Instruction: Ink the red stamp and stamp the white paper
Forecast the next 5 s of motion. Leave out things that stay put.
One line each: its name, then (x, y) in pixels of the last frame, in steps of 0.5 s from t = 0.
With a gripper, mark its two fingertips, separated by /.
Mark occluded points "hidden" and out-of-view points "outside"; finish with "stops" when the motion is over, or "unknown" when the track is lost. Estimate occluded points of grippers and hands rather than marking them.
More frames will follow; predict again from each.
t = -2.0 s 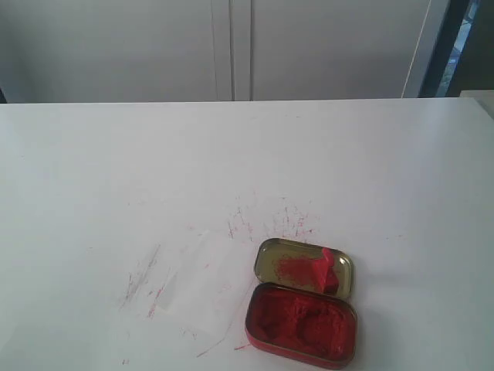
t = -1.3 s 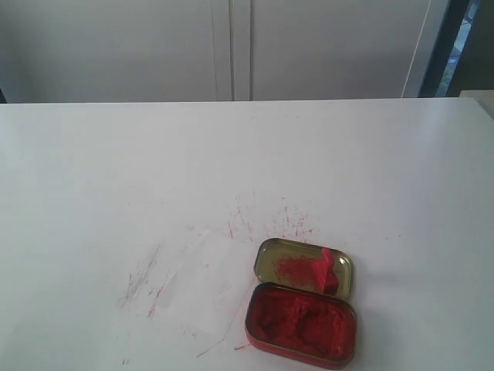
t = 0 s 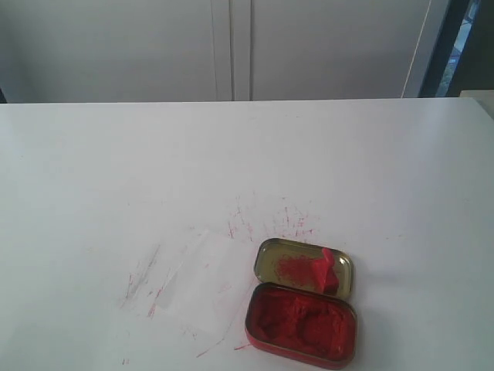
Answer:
robot's right gripper: outside outside outside outside (484, 234)/(484, 234) (413, 228)/(413, 228) (341, 222)/(341, 222) (335, 250)/(335, 250) (321, 240)/(339, 238) (319, 248)/(336, 246) (316, 266)/(333, 264)

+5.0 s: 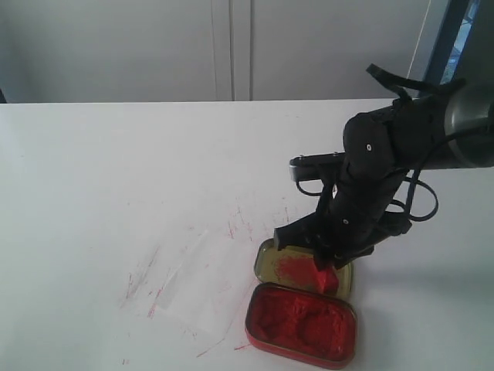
red stamp: (326, 271) (325, 271) (324, 247) (319, 271) (297, 305) (283, 311) (282, 318) (281, 318) (284, 318) (292, 318) (295, 318)
red ink pad tin: (301, 325) (301, 325) (301, 325) (301, 325) (301, 325) (301, 325) (301, 325) (300, 325) (303, 325) (311, 325) (314, 325)
robot's right gripper: (316, 266)/(333, 264) (318, 271)/(329, 270) (317, 247)/(327, 245) (315, 274)/(326, 268) (286, 305)/(296, 299) (276, 311)/(286, 305) (279, 330)/(289, 324) (280, 333)/(290, 328) (279, 324)/(289, 319) (287, 317)/(297, 312) (286, 316)/(296, 311)

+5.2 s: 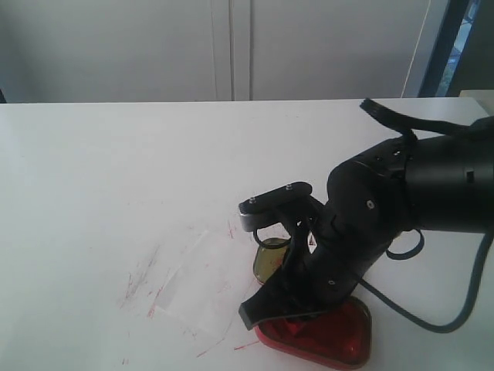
red stamp: (295, 318) (286, 301) (281, 291) (284, 295) (286, 298) (291, 306) (290, 300) (286, 291) (286, 293) (282, 271) (254, 269)
red ink pad tin: (313, 325) (304, 310) (299, 301) (302, 305) (303, 307) (306, 316) (303, 314) (298, 308) (289, 321) stops
gold tin lid: (303, 269) (303, 269) (303, 269) (303, 269) (303, 269) (303, 269) (303, 268) (303, 267) (303, 250) stops
robot's right gripper: (286, 316)/(296, 311) (276, 296)/(286, 291) (278, 294)/(288, 289) (277, 296)/(287, 291) (275, 293)/(284, 288) (277, 297)/(287, 292) (277, 295)/(286, 290) (276, 287)/(285, 282) (289, 299)/(297, 293) (273, 265)/(281, 260) (232, 244)/(240, 239)

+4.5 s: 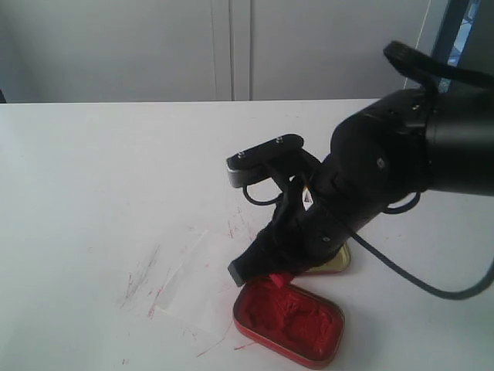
red stamp: (282, 271) (254, 269) (226, 268) (211, 267) (215, 268) stops
robot's right gripper: (273, 265)/(281, 260) (232, 244)/(240, 239) (198, 264)/(206, 259) (208, 260)/(215, 254) (213, 268)/(220, 262) (216, 278)/(223, 272) (216, 282)/(223, 276) (216, 283)/(223, 277) (215, 282)/(222, 276) (213, 277)/(220, 272) (211, 273)/(218, 268)

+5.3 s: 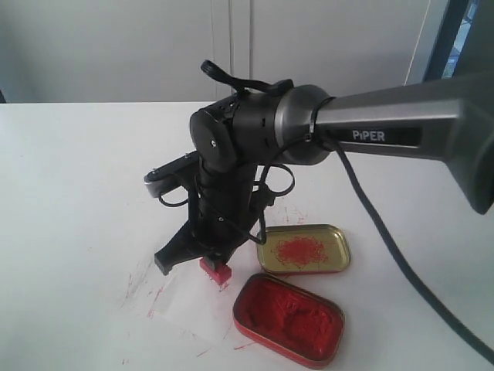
red stamp: (216, 267) (218, 252) (211, 234) (205, 215) (198, 197) (205, 202) (211, 207) stops
robot's right gripper: (211, 266)/(218, 261) (212, 252)/(220, 247) (214, 225)/(222, 222) (209, 175)/(216, 177) (191, 195)/(197, 198) (193, 200)/(211, 211) (232, 195)/(259, 204) (293, 216)/(293, 216) (381, 211)/(381, 211) (429, 210)/(429, 210) (476, 173)/(477, 173)

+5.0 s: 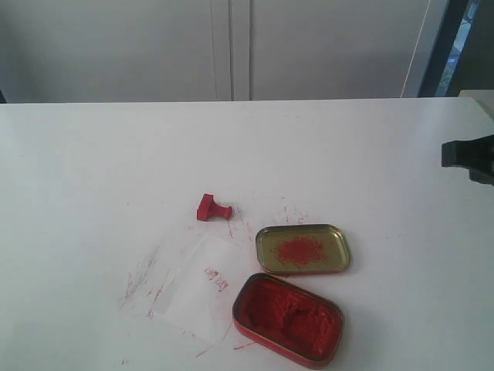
robot's right gripper: (476, 173)/(477, 173) outside outside outside outside outside outside outside stops

